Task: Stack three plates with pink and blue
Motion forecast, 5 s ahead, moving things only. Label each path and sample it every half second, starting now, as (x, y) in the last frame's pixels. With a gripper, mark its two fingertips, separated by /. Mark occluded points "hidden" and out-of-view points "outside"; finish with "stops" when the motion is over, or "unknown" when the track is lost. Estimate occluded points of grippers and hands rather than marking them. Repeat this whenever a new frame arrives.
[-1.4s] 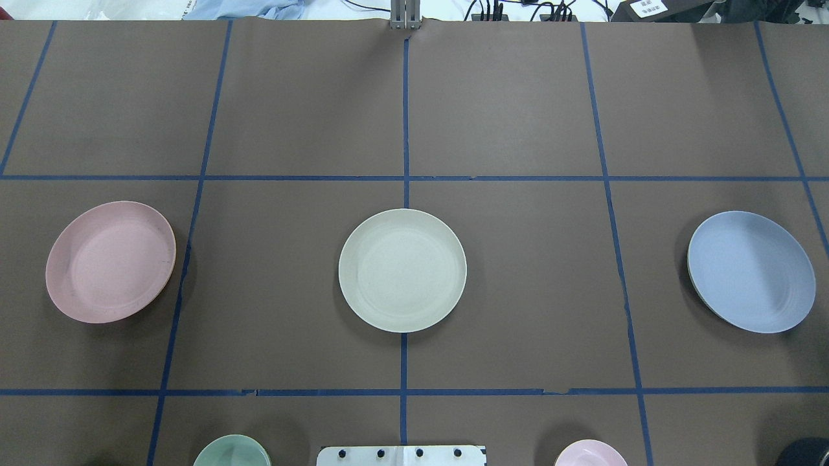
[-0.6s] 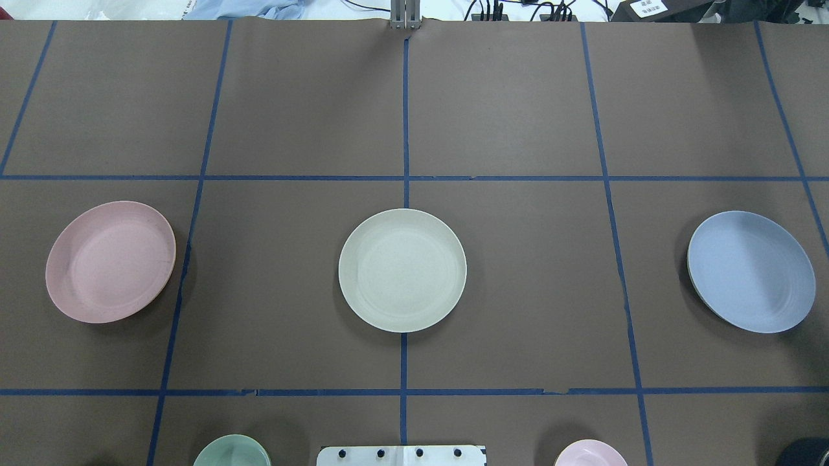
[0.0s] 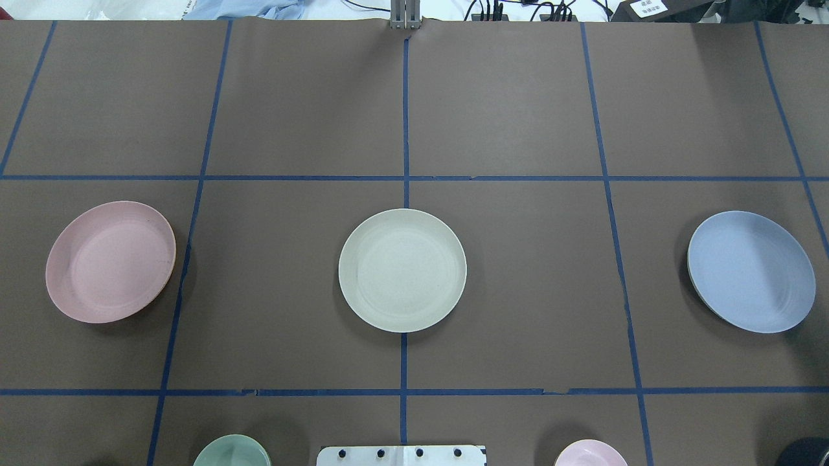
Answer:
pink plate: (110, 261) (110, 261) (110, 261) (110, 261) (110, 261) (110, 262) (112, 270) (115, 270) (148, 251) (269, 217) (360, 203)
robot's left gripper: outside outside outside outside (3, 197)/(37, 204) (43, 236)/(66, 240) (67, 254)/(83, 257) (61, 262)/(63, 262) (82, 225)/(83, 225) (181, 175)/(183, 175) (314, 201)/(316, 201)

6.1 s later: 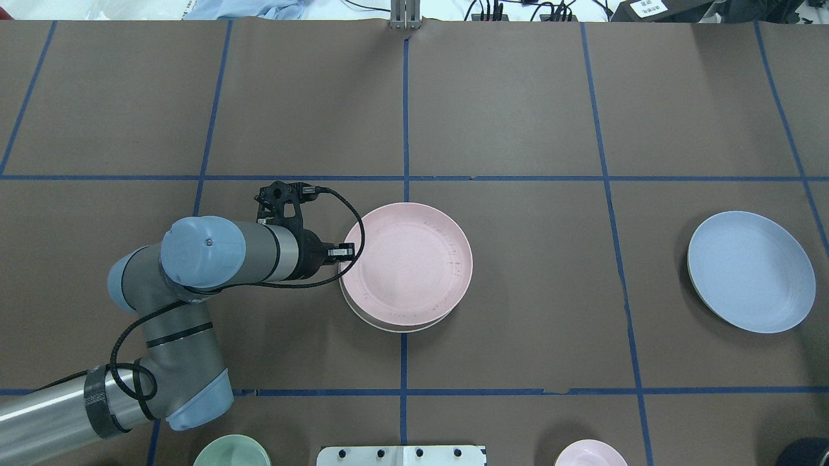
light blue plate: (751, 272) (751, 272) (751, 272) (751, 272) (751, 272) (751, 272) (745, 269) (731, 262) (691, 230) (571, 128) (461, 133)
robot's left gripper: (345, 255)/(347, 255) (340, 257)/(354, 256) (307, 246)/(351, 248) (235, 204)/(278, 216) (192, 170)/(234, 187) (183, 161)/(225, 179) (183, 161)/(225, 179) (182, 161)/(225, 179) (177, 161)/(220, 179) (115, 133)/(158, 156) outside/(13, 113)
robot's right gripper: outside outside outside outside (817, 248)/outside (802, 262)/outside (799, 269)/(816, 266) (801, 271)/(806, 270) (747, 222)/(749, 222) (621, 128)/(623, 128) (513, 141)/(515, 142)

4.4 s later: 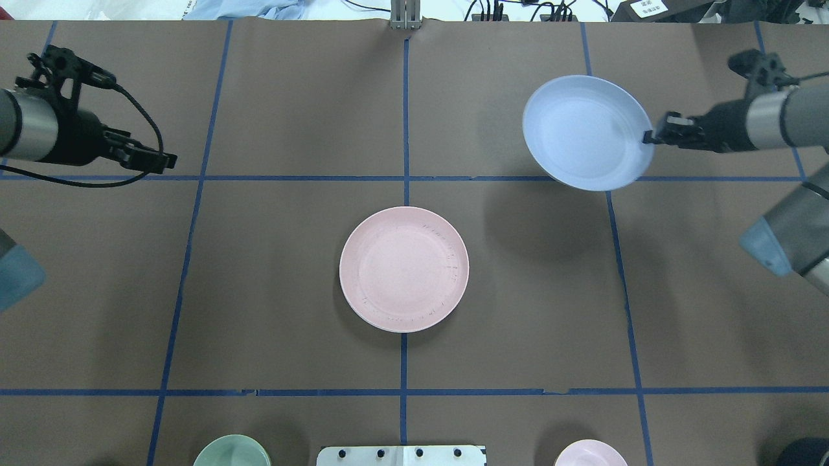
light blue plate: (588, 132) (473, 122) (392, 198) (388, 225) (389, 245) (396, 255) (402, 266) stops
robot's left gripper: (130, 140)/(173, 161) outside/(33, 117) outside outside outside outside outside outside outside outside outside
robot's right gripper: (640, 138)/(641, 139) (527, 130)/(529, 131) (453, 210)/(456, 211) (444, 241)/(446, 242) (452, 250)/(455, 250) (458, 260)/(460, 260) (453, 260)/(476, 265) (457, 230)/(508, 239) (541, 153)/(596, 153) (681, 119)/(732, 108) (822, 159)/outside

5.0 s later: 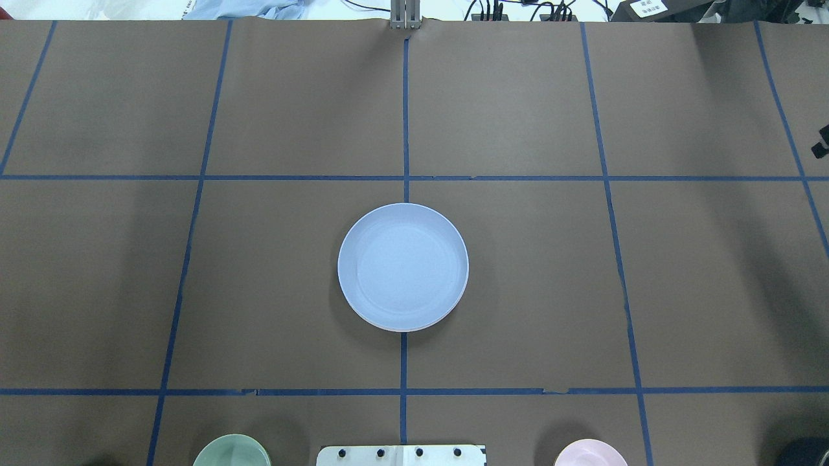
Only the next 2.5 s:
robot's right gripper: (819, 157)/outside outside outside stops

